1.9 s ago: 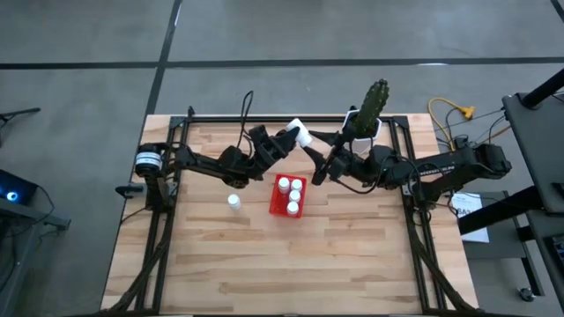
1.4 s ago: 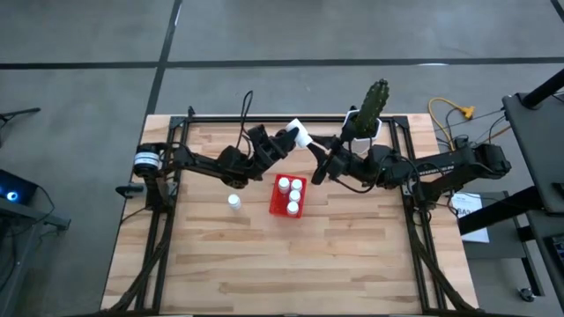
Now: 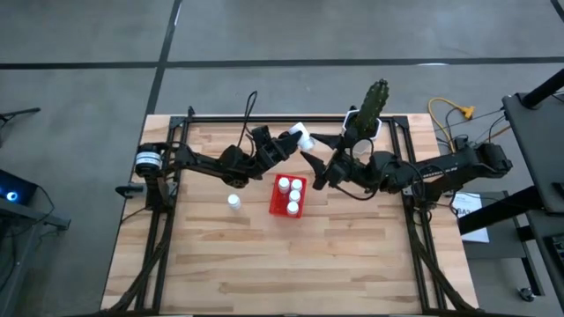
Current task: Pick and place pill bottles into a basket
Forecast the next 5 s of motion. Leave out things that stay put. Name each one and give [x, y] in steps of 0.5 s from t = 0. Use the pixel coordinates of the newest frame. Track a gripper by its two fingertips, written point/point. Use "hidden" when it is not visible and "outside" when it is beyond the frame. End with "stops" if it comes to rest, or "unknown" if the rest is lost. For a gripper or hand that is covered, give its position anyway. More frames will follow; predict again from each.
white pill bottle: [302, 137] [302, 137] [301, 137] [300, 134] [300, 135] [300, 138] [302, 138] [309, 133] [309, 145] [292, 166] [283, 182]
robot's left gripper: [303, 127]/[299, 129] [303, 127]/[300, 129] [304, 128]/[301, 131] [303, 128]/[300, 130] [304, 128]/[300, 131] [304, 130]/[300, 133] [303, 133]/[300, 139] [298, 150]/[291, 165] [264, 161]/[258, 178] [245, 164]/[238, 181] [226, 167]/[217, 185]
robot's right gripper: [301, 151]/[310, 135] [302, 148]/[310, 135] [301, 149]/[309, 135] [303, 146]/[308, 136] [303, 145]/[308, 137] [303, 146]/[308, 138] [307, 145]/[312, 137] [314, 142]/[319, 133] [315, 154]/[317, 144] [300, 175]/[298, 166] [291, 187]/[288, 179]

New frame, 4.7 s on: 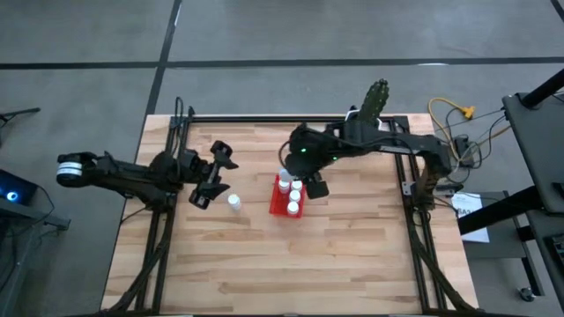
white pill bottle: [285, 174] [282, 187] [281, 186] [281, 191] stops
robot's left gripper: [236, 164]/[229, 182] [220, 167]/[211, 186] stops
robot's right gripper: [296, 179]/[293, 170] [289, 190]/[286, 182] [288, 189]/[285, 181] [288, 195]/[285, 188] [287, 195]/[284, 188] [288, 193]/[285, 186] [288, 198]/[285, 191] [289, 195]/[286, 188] [289, 191]/[286, 182] stops

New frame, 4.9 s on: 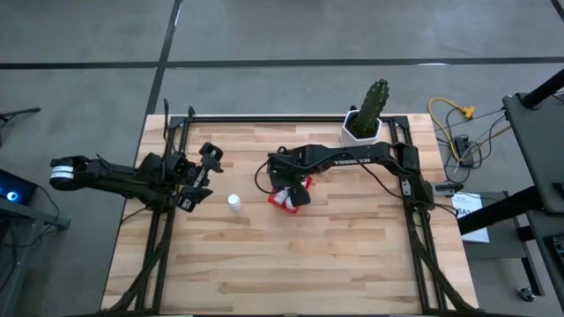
white pill bottle: [234, 202] [234, 202] [234, 202] [234, 202] [234, 202] [234, 202] [235, 201] [241, 209] [247, 215] hidden hidden
robot's left gripper: [220, 169]/[211, 187] [221, 169]/[211, 187] [221, 169]/[212, 188] [242, 178]/[234, 194] [247, 175]/[243, 191] [241, 180]/[240, 194] [236, 194]/[235, 206] [235, 193]/[235, 205] [243, 205]/[238, 218] [256, 207]/[249, 218] [260, 208]/[252, 218]
robot's right gripper: [289, 189]/[286, 179] [286, 195]/[281, 186] [276, 195]/[271, 186] [275, 198]/[270, 191] [273, 201]/[272, 198] [297, 197]/[297, 197] [307, 190]/[307, 190] stops

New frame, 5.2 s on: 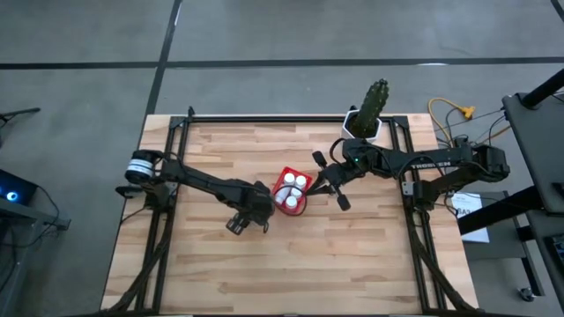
robot's left gripper: [259, 209]/[252, 219] [265, 209]/[261, 217] [275, 206]/[274, 214] [283, 190]/[285, 198] [292, 189]/[296, 195] [286, 188]/[291, 193] stops
robot's right gripper: [305, 194]/[305, 194] [305, 194]/[305, 194] [307, 185]/[307, 185] [319, 176]/[319, 176] [327, 173]/[327, 173] stops

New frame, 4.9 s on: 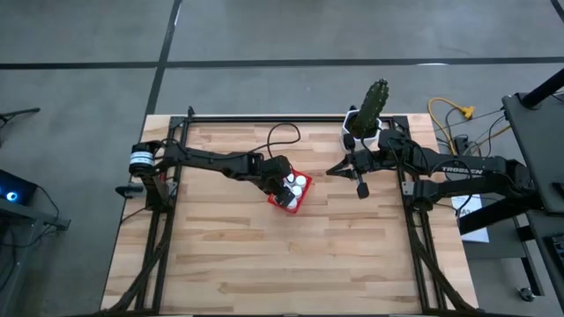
robot's left gripper: [285, 190]/[291, 196] [286, 188]/[294, 196] [277, 185]/[286, 194] [280, 170]/[285, 184] [286, 174]/[287, 191] [265, 182]/[261, 201] [235, 185]/[229, 206] [217, 182]/[212, 203] [187, 177]/[182, 197] [208, 184]/[205, 203] [221, 177]/[223, 194]
robot's right gripper: [326, 173]/[326, 173] [326, 173]/[326, 173] [326, 173]/[326, 173] [326, 173]/[326, 173] [330, 179]/[330, 179] [342, 180]/[342, 180] [369, 187]/[369, 187] [387, 190]/[387, 190] [390, 186]/[390, 186] [373, 187]/[373, 187] [358, 183]/[358, 183]

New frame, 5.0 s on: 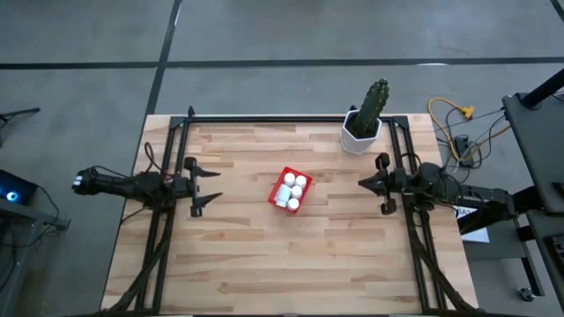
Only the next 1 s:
robot's left gripper: [221, 177]/[223, 194] [224, 185]/[224, 188] [224, 191]/[224, 191]

